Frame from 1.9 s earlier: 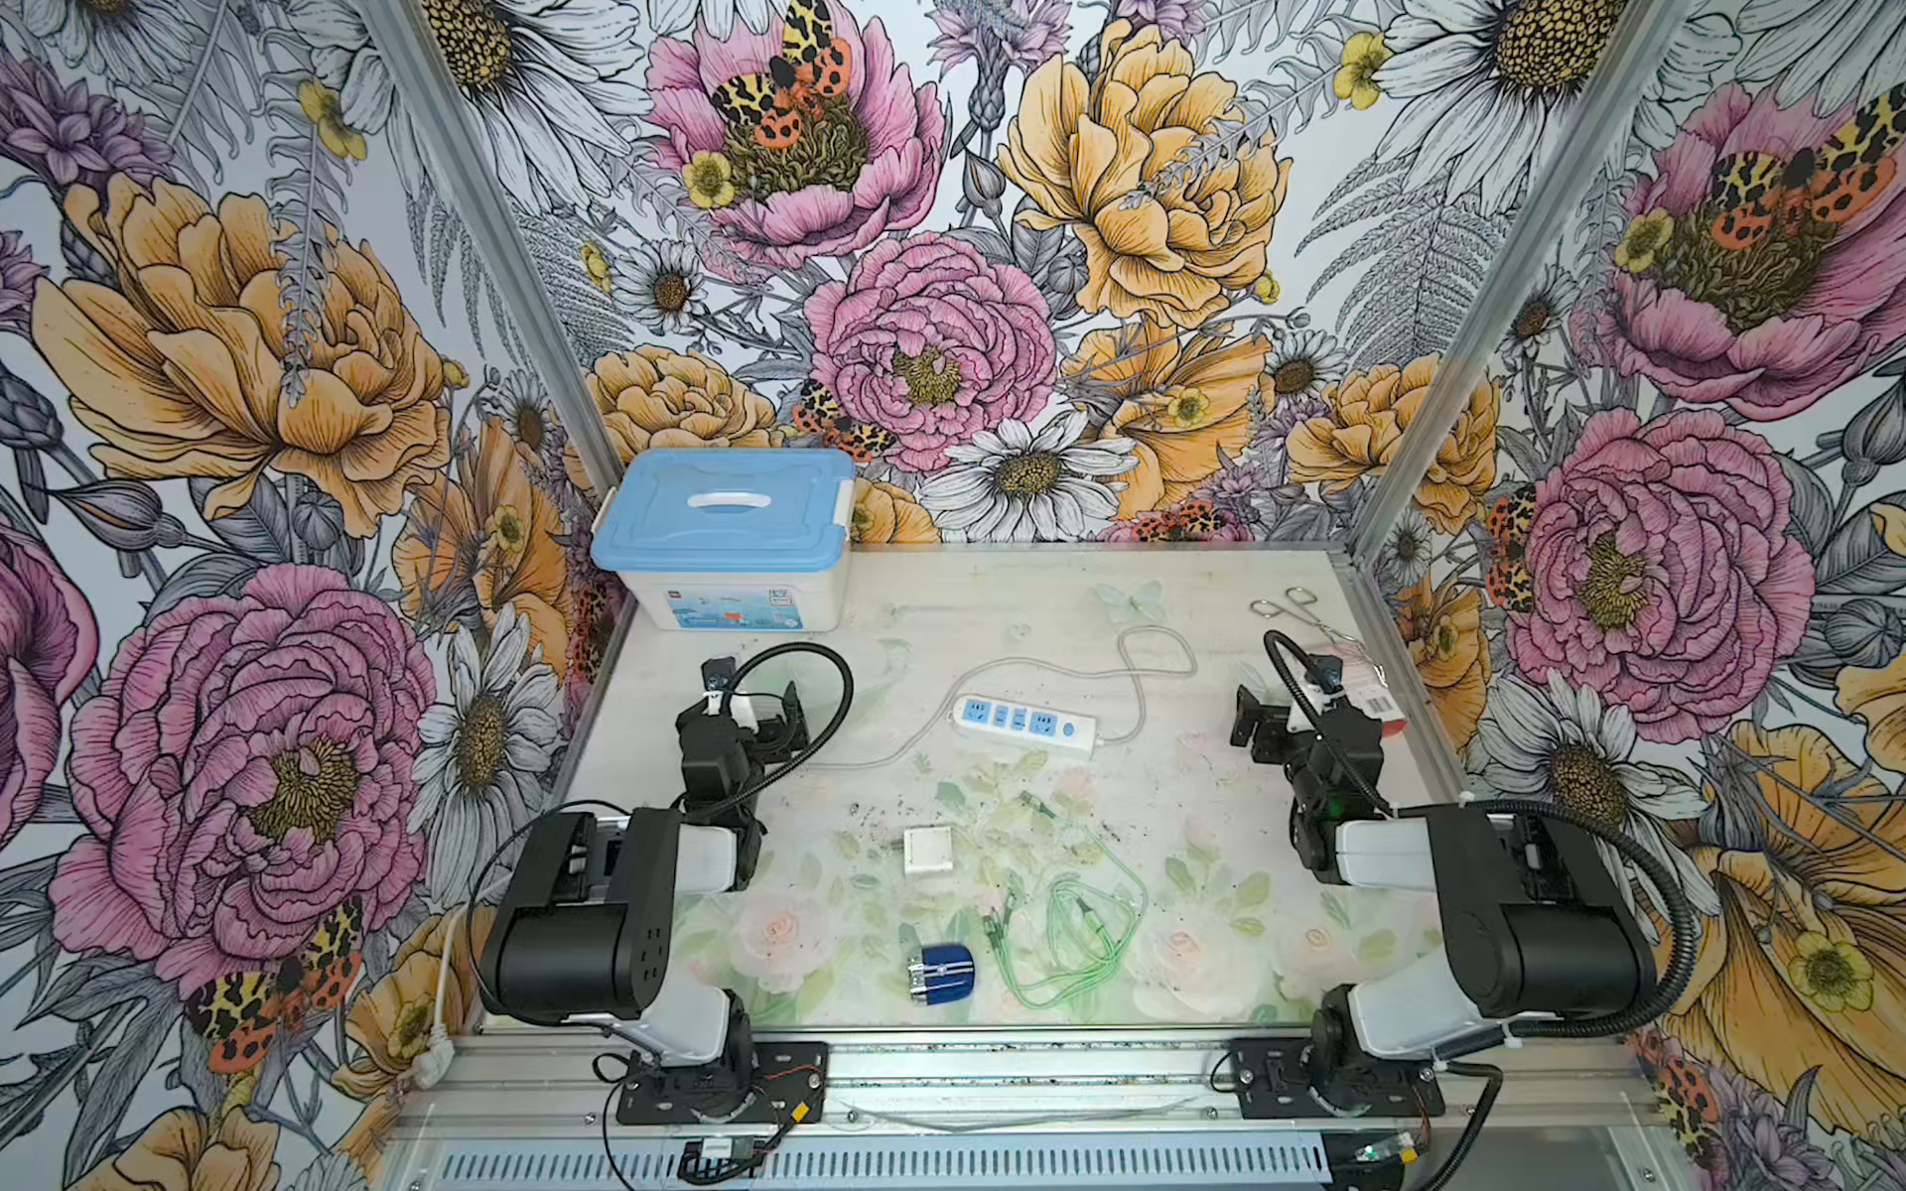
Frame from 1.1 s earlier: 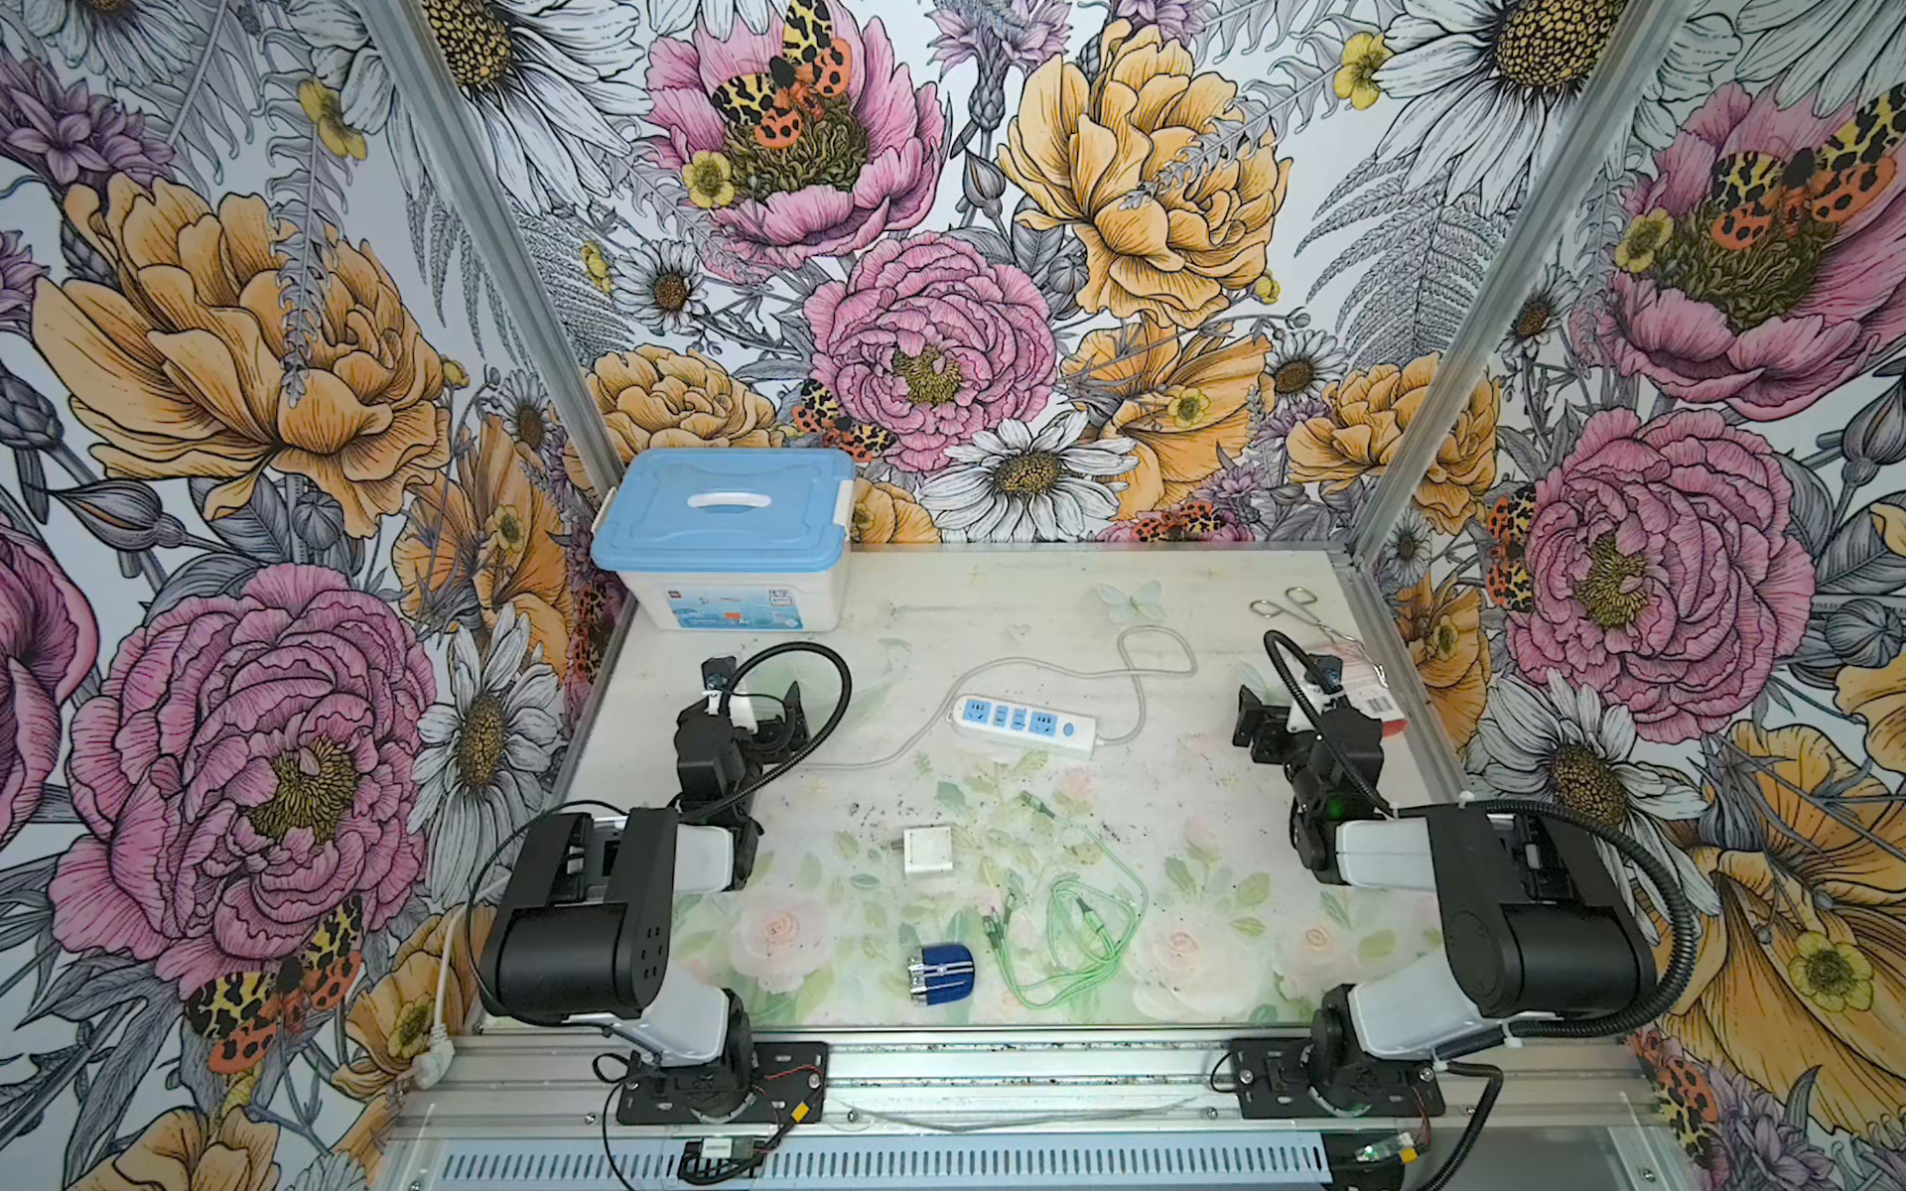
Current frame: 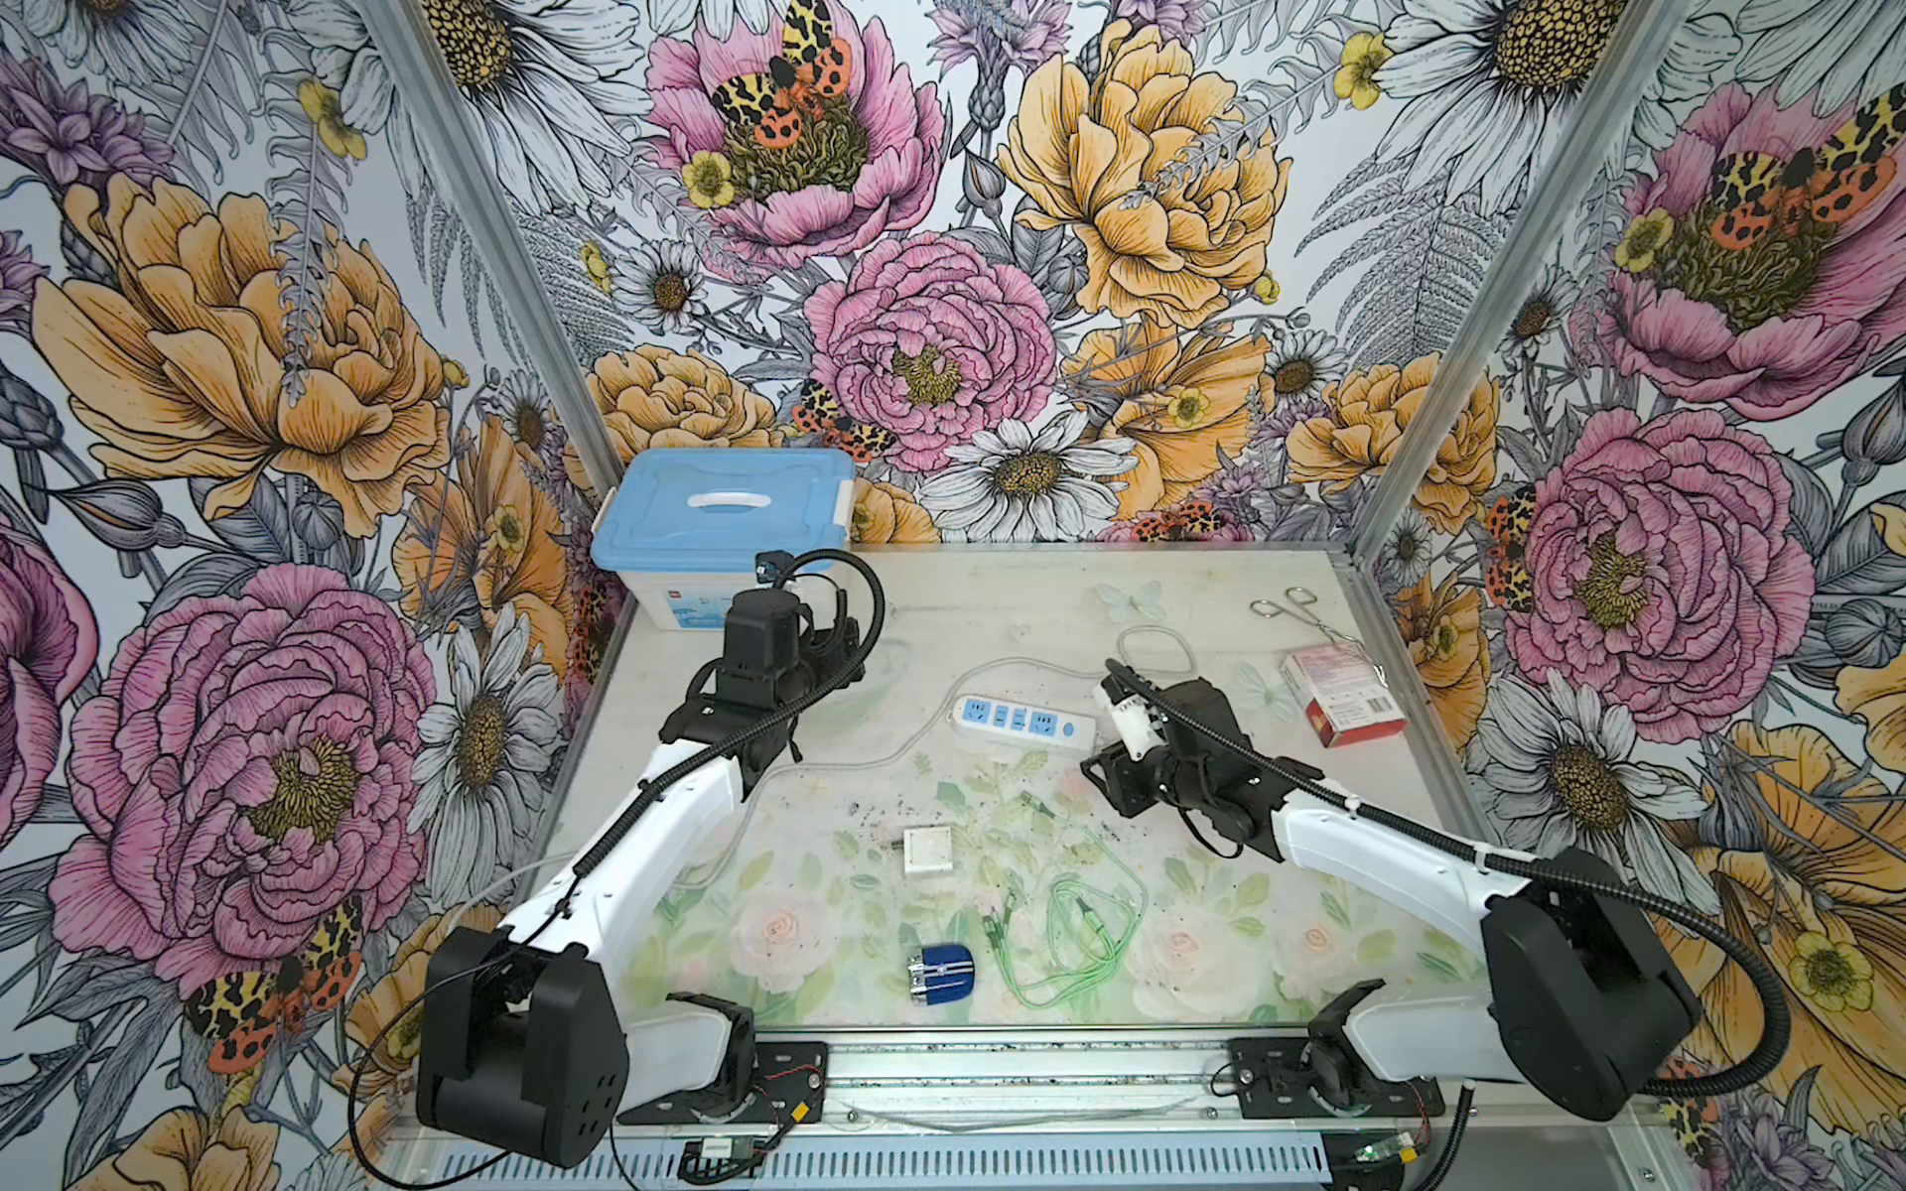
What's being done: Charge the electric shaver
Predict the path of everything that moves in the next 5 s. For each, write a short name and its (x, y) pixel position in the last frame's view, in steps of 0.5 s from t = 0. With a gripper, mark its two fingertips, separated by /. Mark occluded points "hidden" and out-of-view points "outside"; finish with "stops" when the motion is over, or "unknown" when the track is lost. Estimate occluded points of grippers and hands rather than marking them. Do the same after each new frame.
robot's left gripper: (791, 633)/(853, 626) (801, 676)/(858, 668) (810, 681)/(865, 672) (816, 682)/(870, 674) (939, 726)/(962, 721) (981, 699)/(989, 697) (986, 708)/(993, 708) stops
robot's right gripper: (1084, 768)/(1107, 756) (1043, 799)/(1059, 789) (1034, 813)/(1045, 806) (1035, 807)/(1038, 804) (1003, 784)/(1006, 782) (1005, 748)/(1008, 746) (993, 725)/(995, 723) (992, 727)/(994, 725) (992, 727)/(994, 725) (995, 728)/(1003, 721) (1023, 724)/(1028, 717)

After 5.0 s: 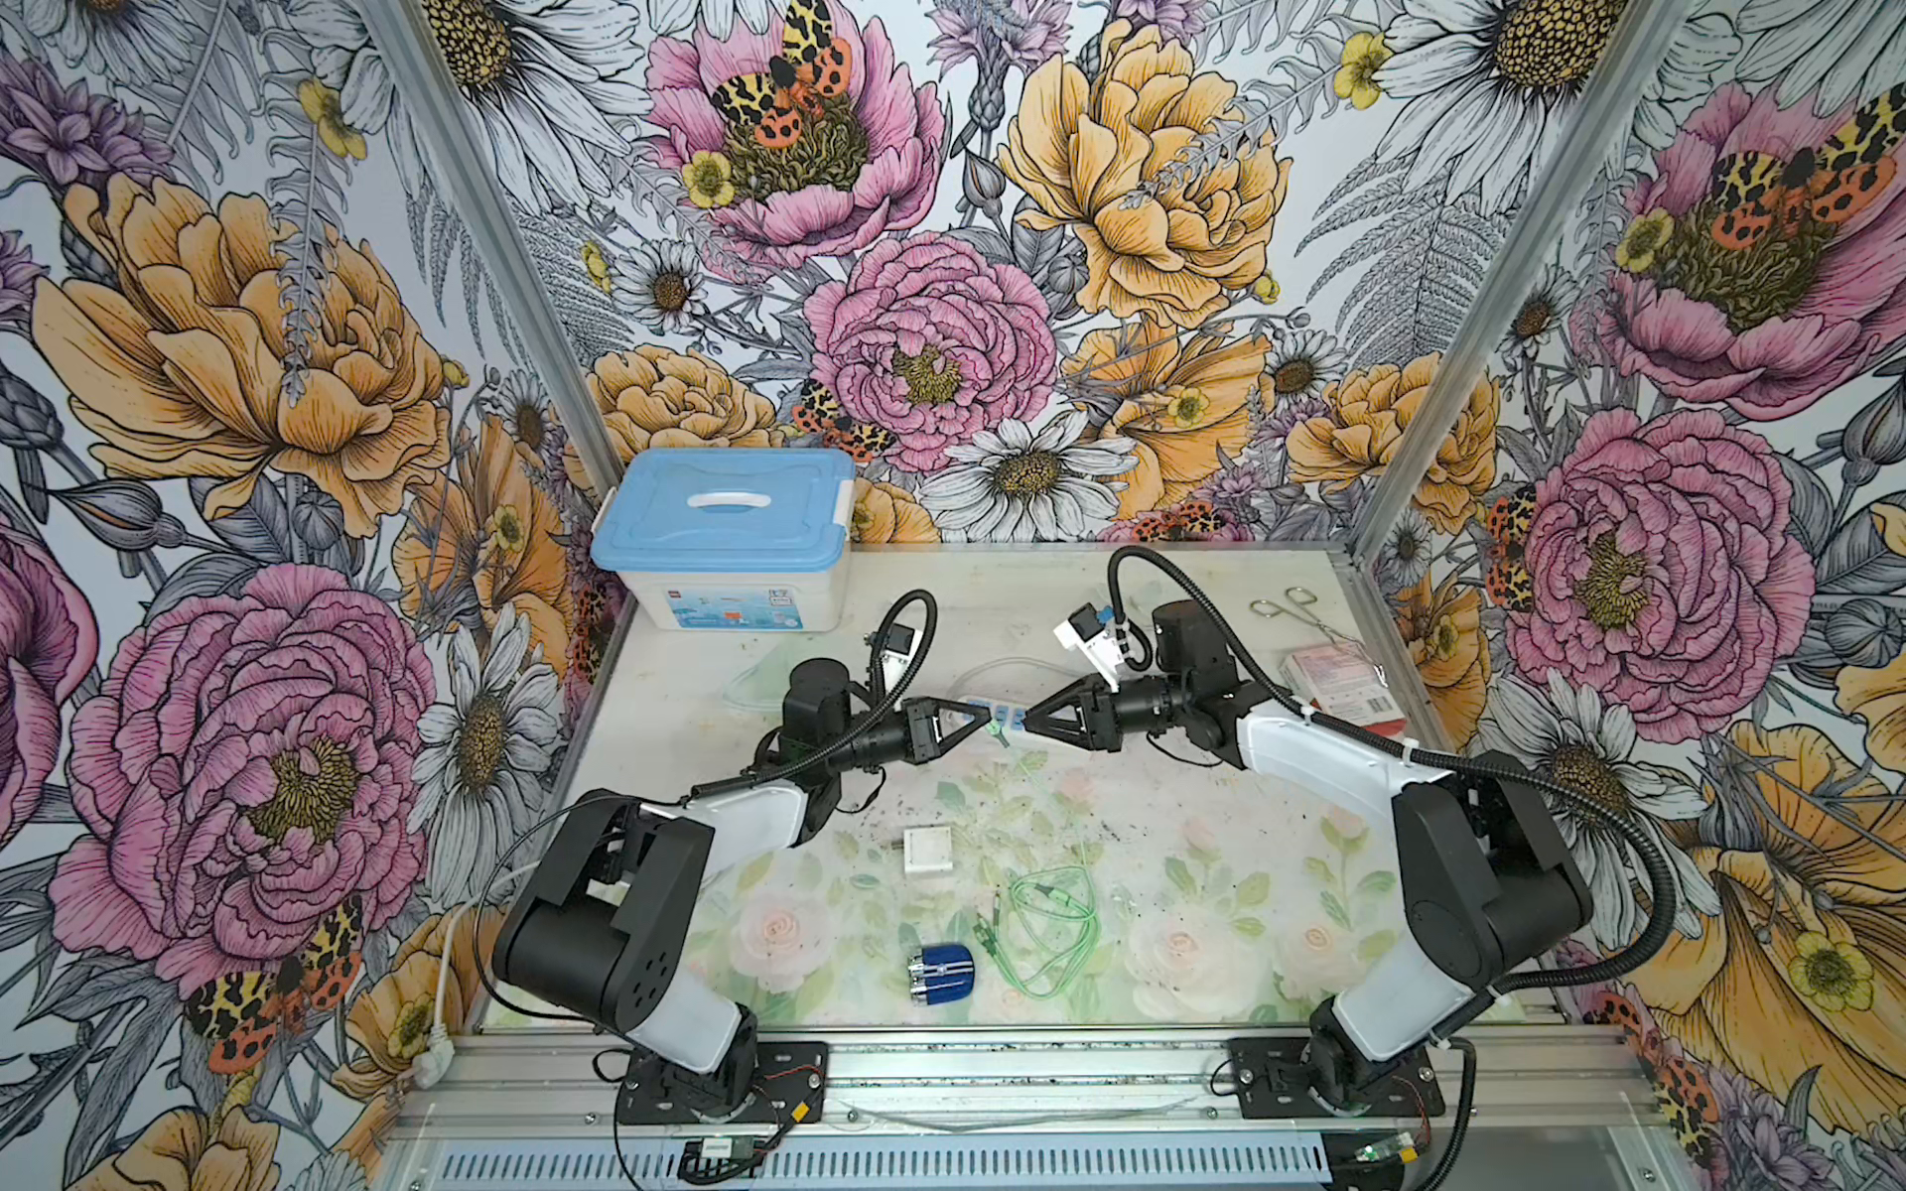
robot's left gripper: (986, 715)/(988, 715) (995, 720)/(996, 720) (999, 721)/(1001, 721) (999, 720)/(1000, 721) (998, 721)/(1000, 721) (956, 710)/(978, 714) (903, 746)/(958, 783) (915, 785)/(952, 856) (918, 809)/(939, 885) stops
robot's right gripper: (1024, 724)/(1028, 717) (1009, 730)/(1011, 724) (1003, 737)/(1003, 734) (1001, 739)/(1002, 735) (1000, 740)/(1001, 738) (1012, 745)/(1014, 743) (1065, 767)/(1067, 766) (1068, 780)/(1071, 779) stops

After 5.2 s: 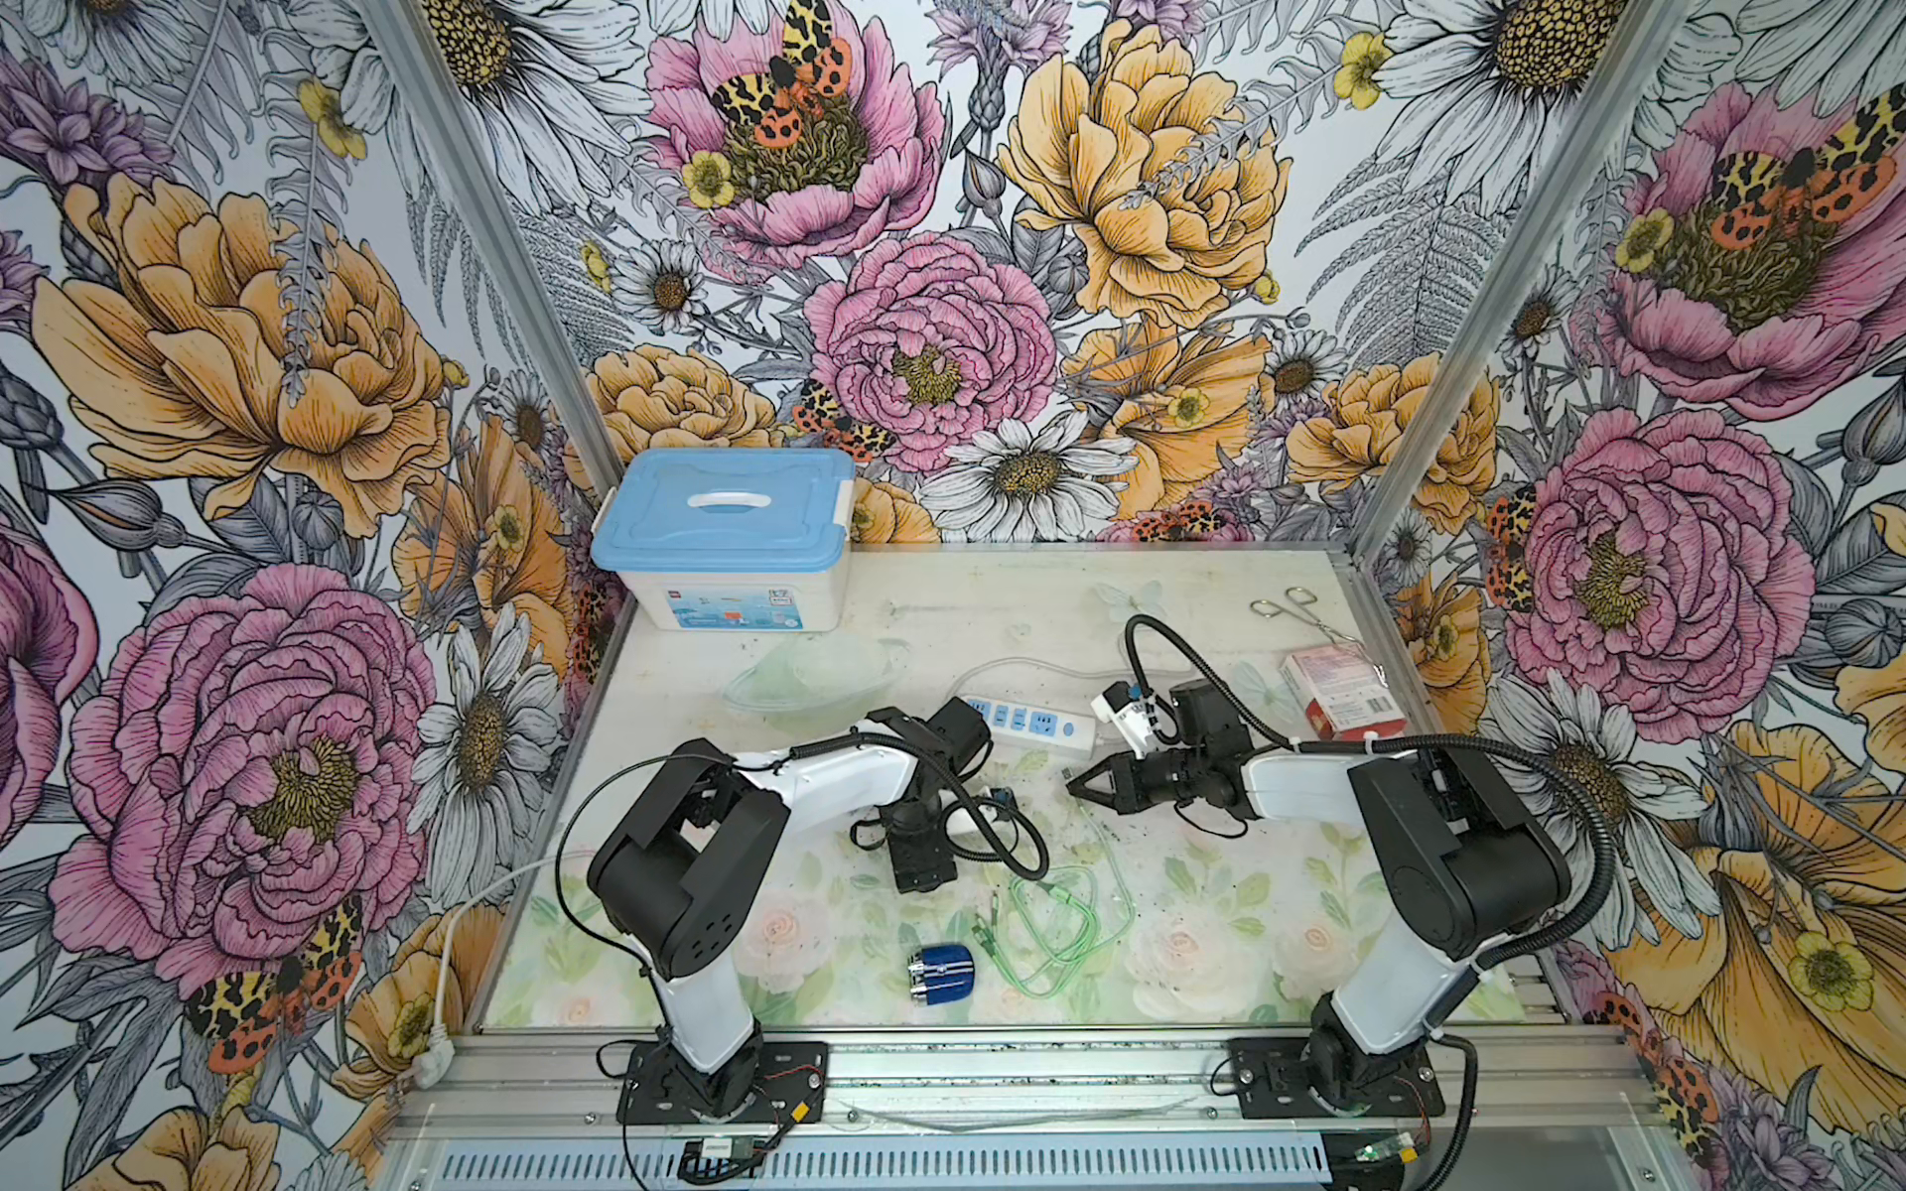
robot's left gripper: (912, 826)/(926, 888) (923, 832)/(934, 871) (920, 793)/(937, 835) (929, 805)/(939, 852) (937, 809)/(943, 857) (943, 802)/(944, 850) (947, 809)/(946, 856) (948, 810)/(946, 857) (952, 815)/(948, 862) (955, 825)/(949, 872) (958, 832)/(949, 879)
robot's right gripper: (1072, 787)/(1074, 787) (1076, 788)/(1079, 787) (1065, 769)/(1067, 768) (1017, 824)/(1019, 822) (998, 841)/(1000, 838) (998, 858)/(1000, 855) (991, 860)/(993, 857) (992, 864)/(994, 862) (995, 867)/(997, 865) stops

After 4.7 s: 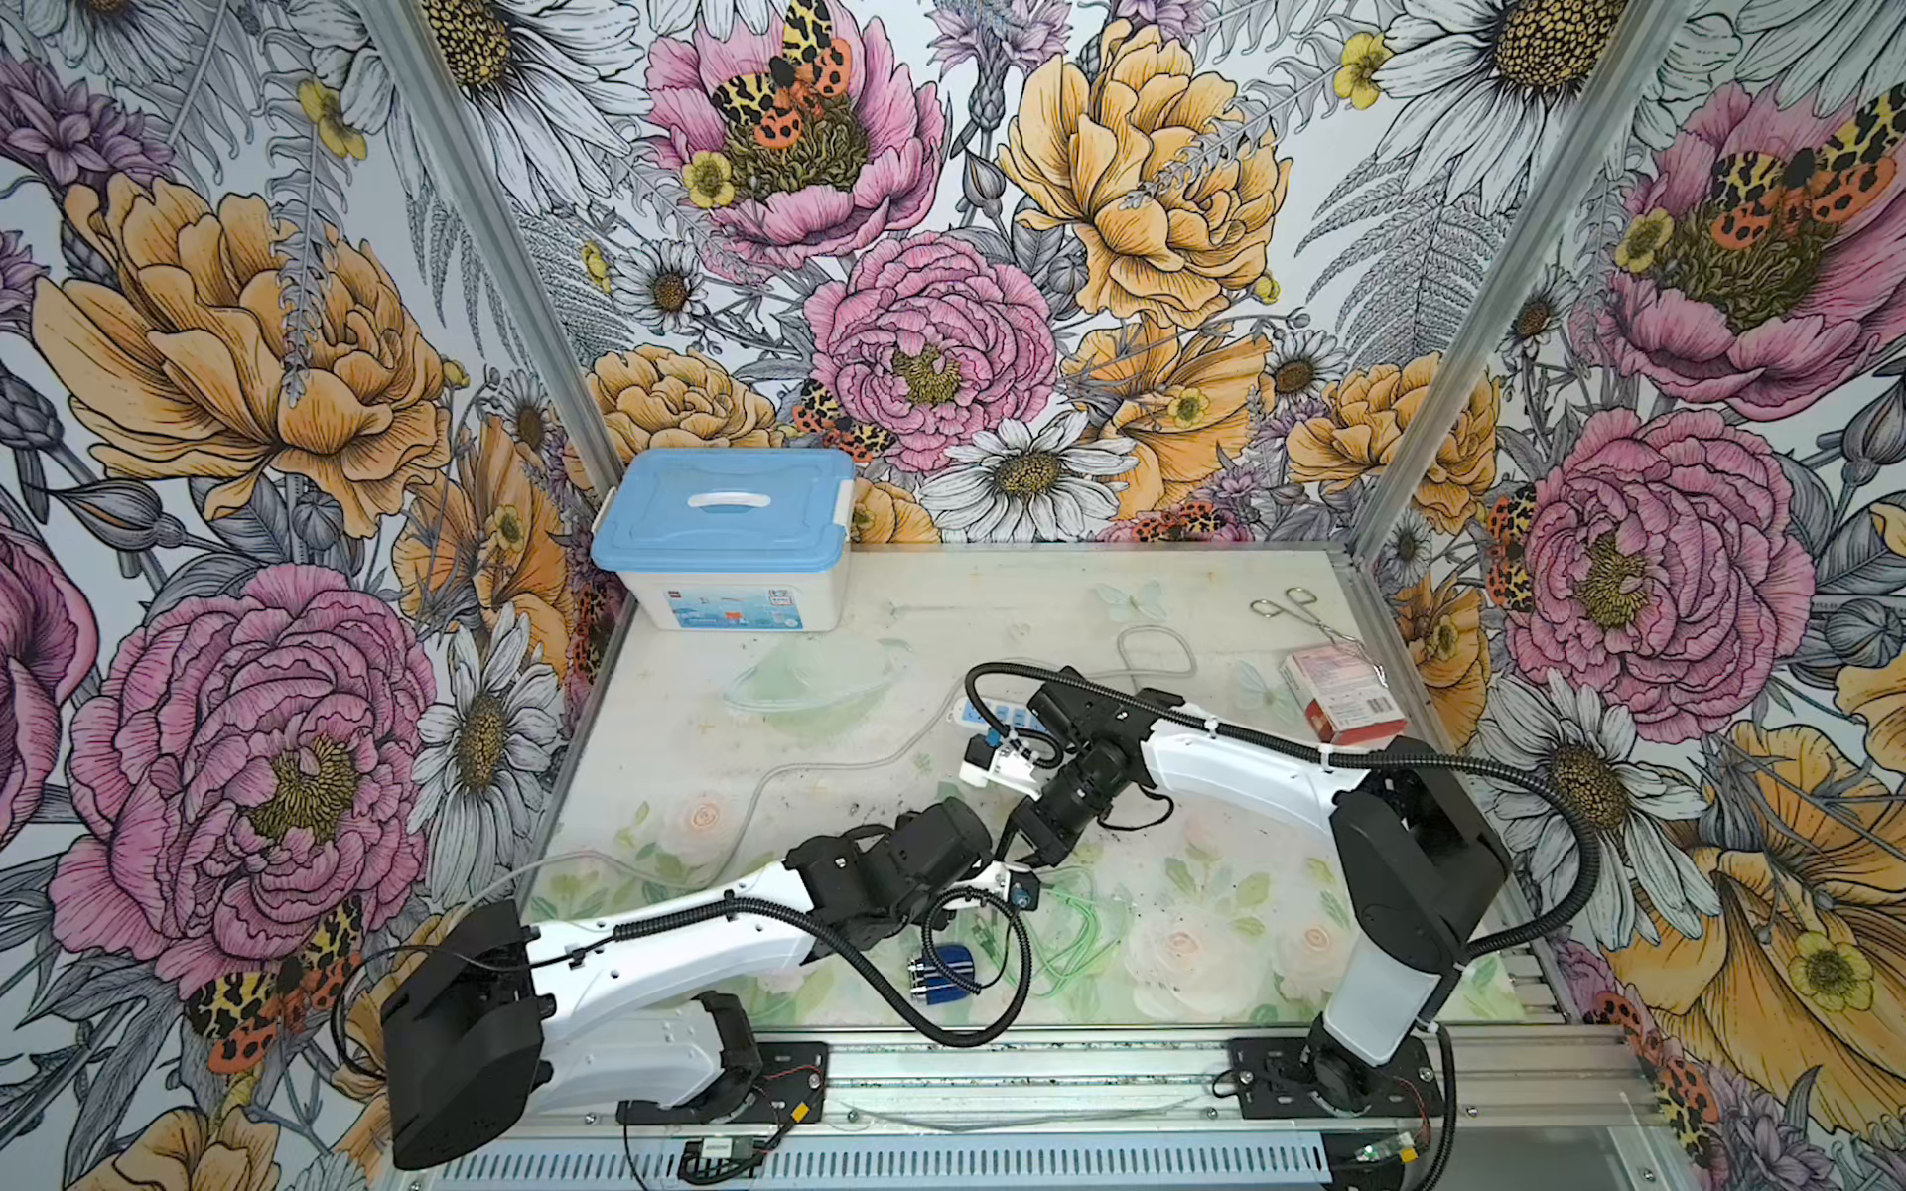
robot's left gripper: (955, 825)/(949, 872) (962, 840)/(952, 886) (968, 847)/(957, 893) (973, 849)/(961, 896) (972, 850)/(960, 897) (979, 858)/(964, 904) (979, 835)/(977, 883) (940, 766)/(968, 802) (974, 741)/(1004, 774) (998, 752)/(1026, 788) (1014, 744)/(1042, 781)
robot's right gripper: (993, 876)/(995, 873) (999, 887)/(1001, 884) (1005, 891)/(1007, 888) (1010, 893)/(1012, 891) (1009, 896)/(1011, 893) (1005, 898)/(1007, 895) (1016, 865)/(1018, 863) (1093, 779)/(1111, 766) (1064, 786)/(1087, 767) (1029, 770)/(1054, 752) (1017, 765)/(1040, 750)

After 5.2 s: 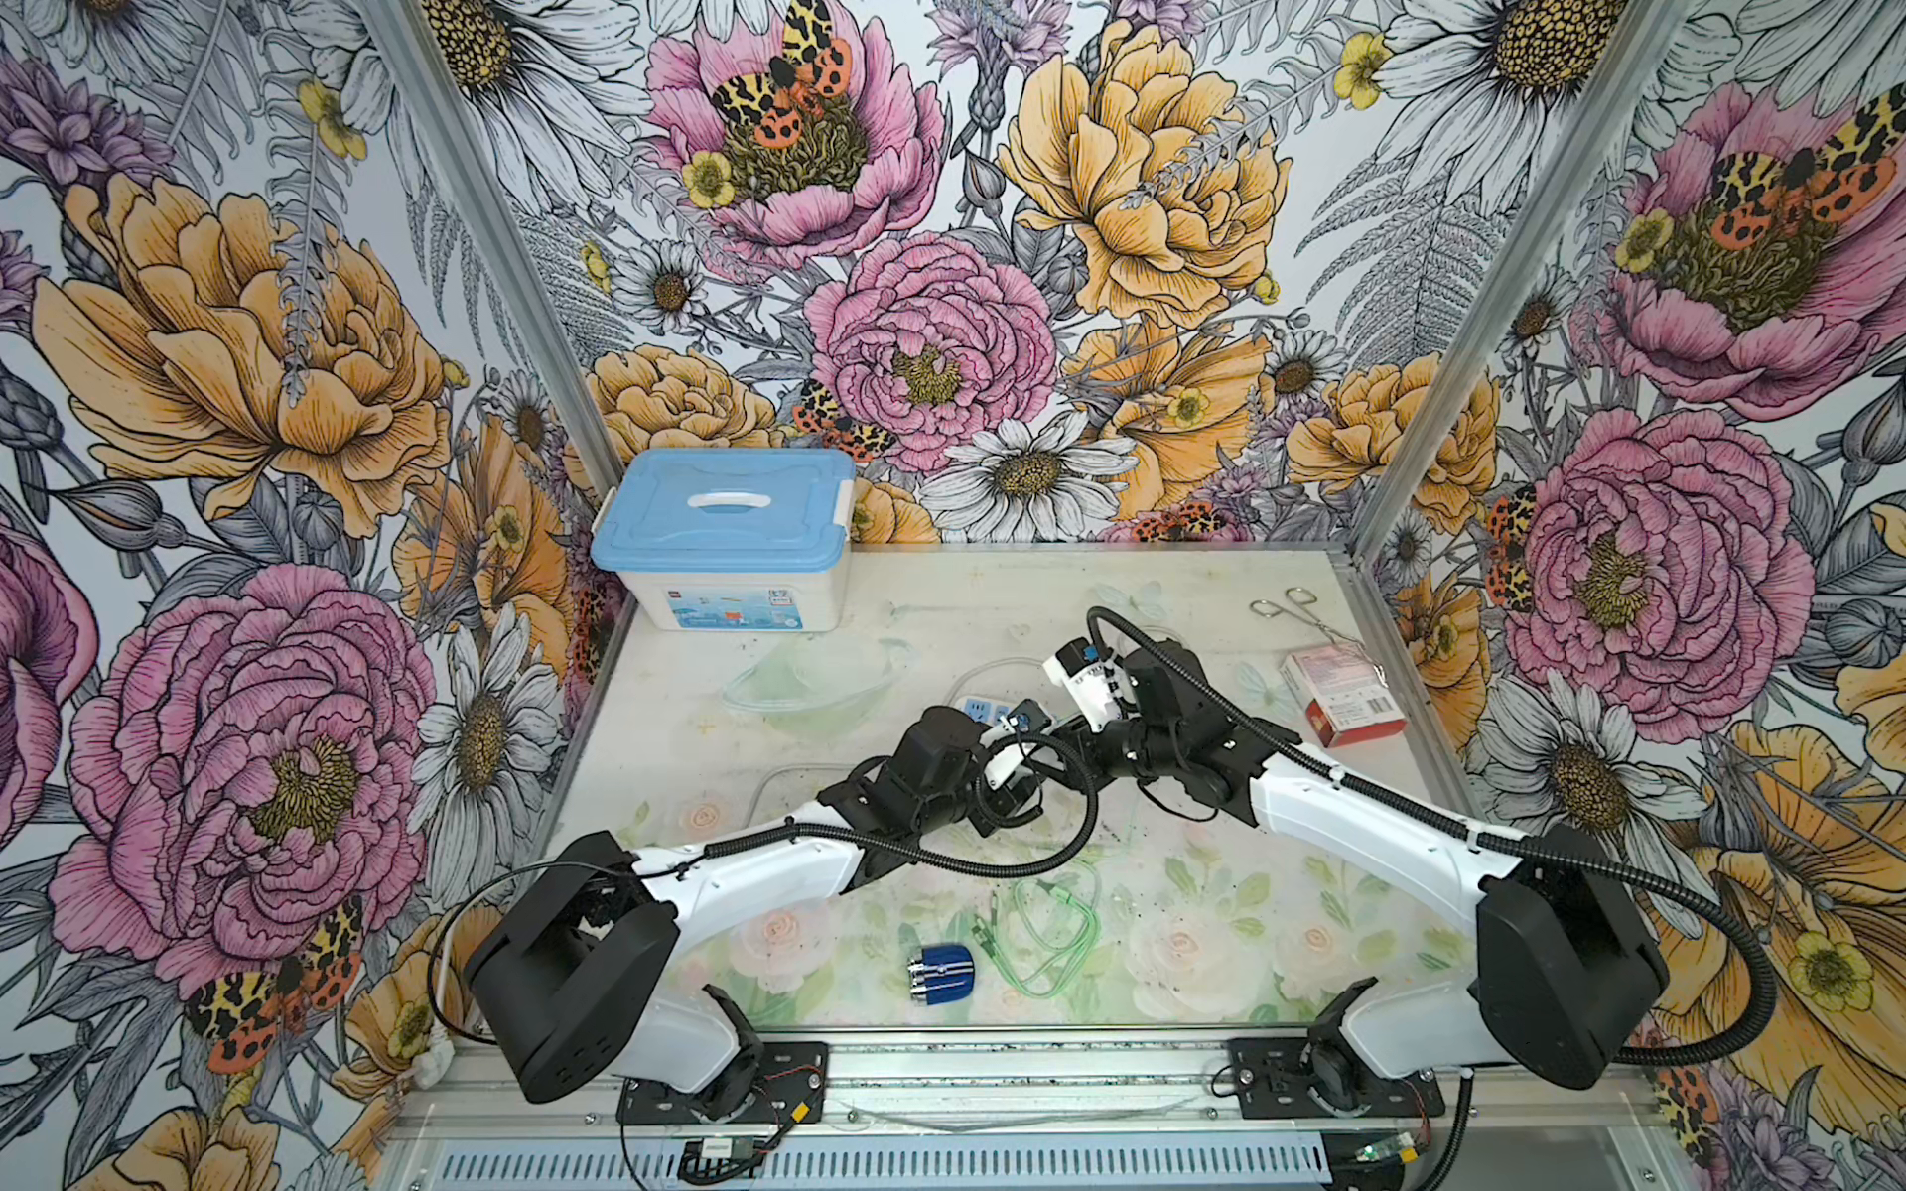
white and blue power strip: (1024, 724) (1024, 724) (1024, 724) (1024, 724) (1024, 721) (1024, 721) (1021, 718) (1019, 715) (1019, 715) (1028, 700) (1048, 688)
robot's left gripper: (1015, 741)/(1043, 777) (974, 714)/(1016, 757) (817, 655)/(897, 680) (756, 667)/(839, 669) (749, 667)/(833, 666) (738, 665)/(823, 662) stops
robot's right gripper: (1023, 757)/(1036, 750) (1032, 735)/(1048, 729) (1058, 710)/(1079, 707) (1069, 704)/(1091, 704) (1053, 701)/(1075, 701) (1051, 705)/(1072, 706) (1044, 704)/(1066, 706) (1035, 702)/(1058, 704) (1028, 704)/(1050, 707) (1035, 688)/(1057, 691) (1061, 678)/(1083, 679)

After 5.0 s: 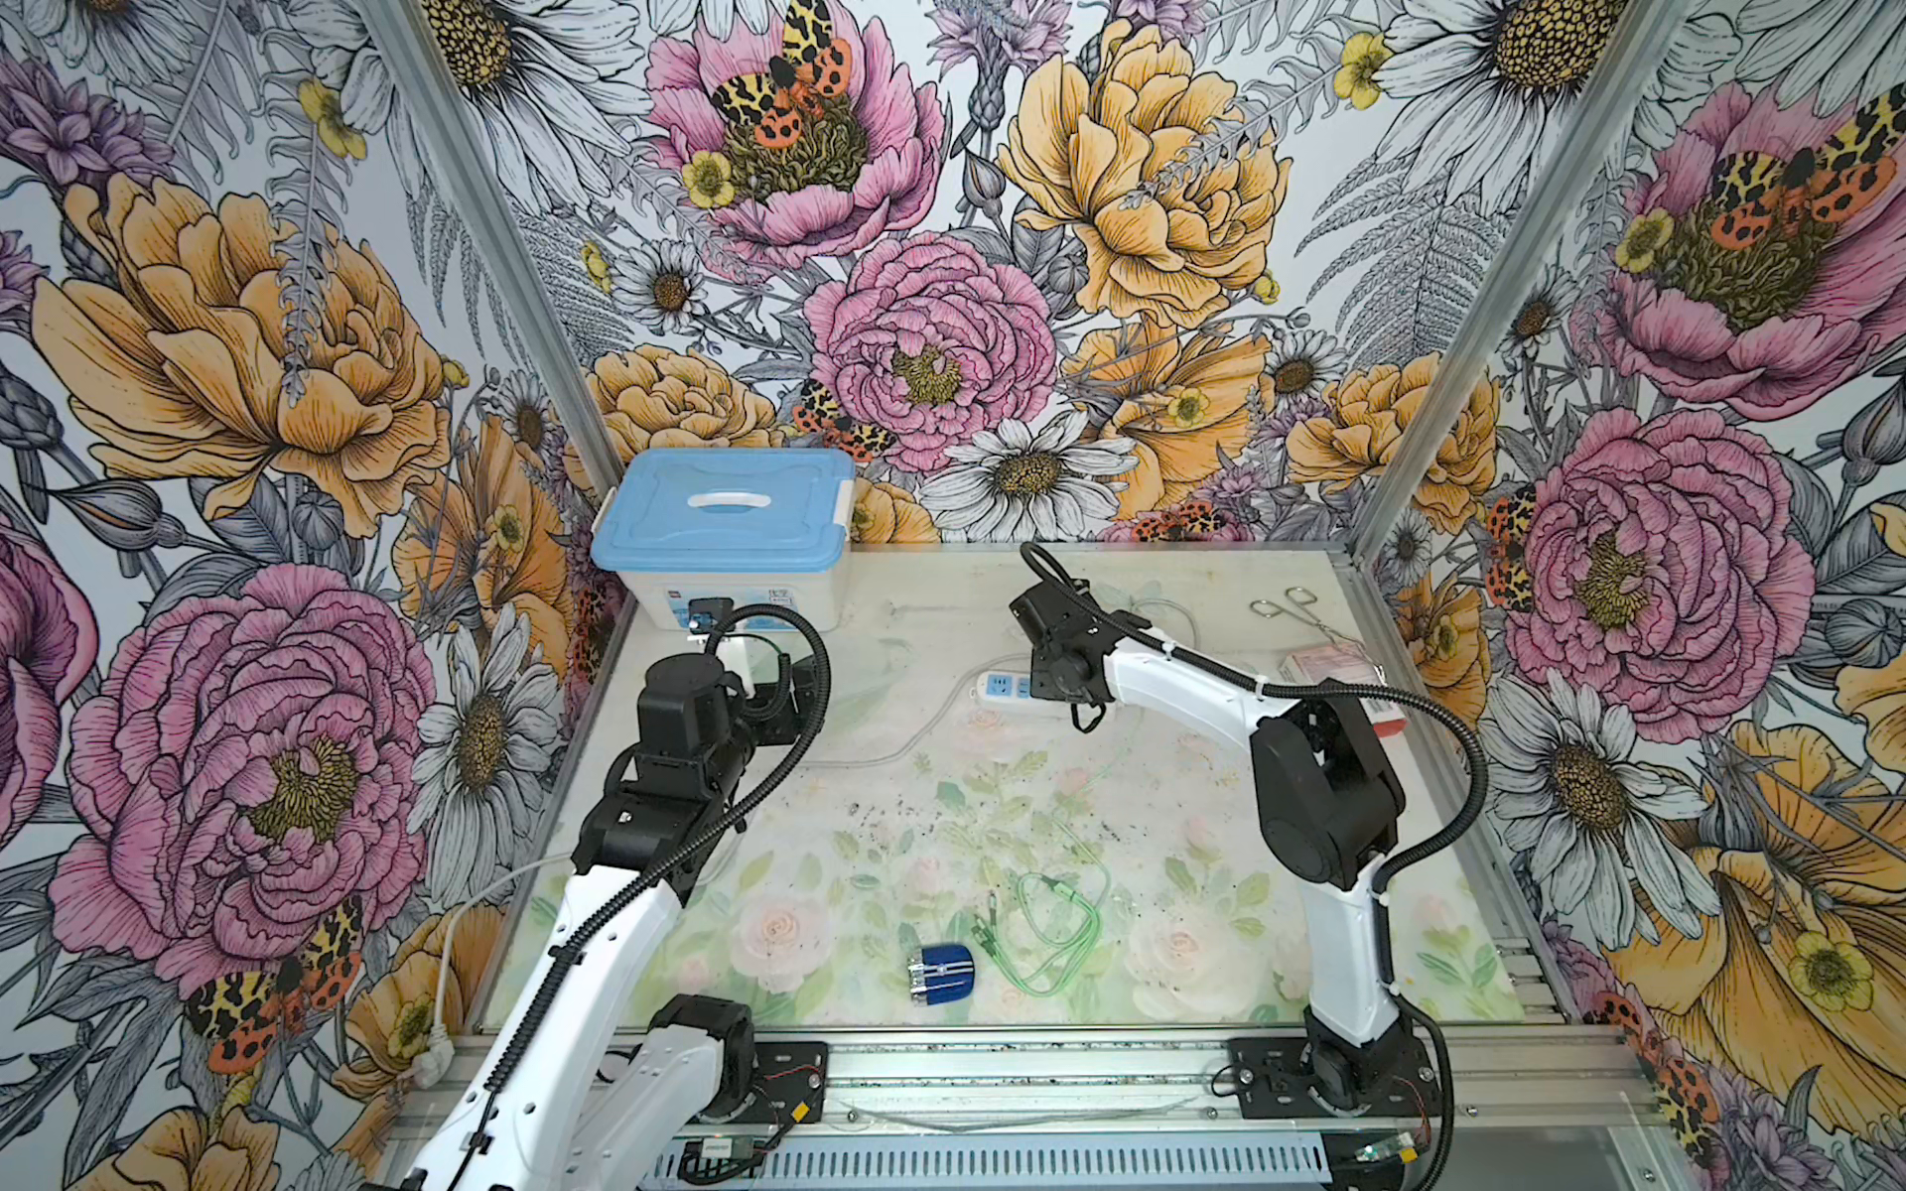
white and blue power strip: (1048, 688) (1061, 708) (1067, 728) (1072, 750) stops
robot's right gripper: (1061, 678)/(1083, 679) (1079, 702)/(1102, 701) (1088, 741)/(1116, 736) (1098, 774)/(1133, 767) (1076, 793)/(1102, 788) (1000, 794)/(1019, 780) (994, 923)/(1003, 912) (972, 956)/(983, 945) (978, 958)/(993, 944) (982, 957)/(994, 945) (985, 935)/(990, 930)

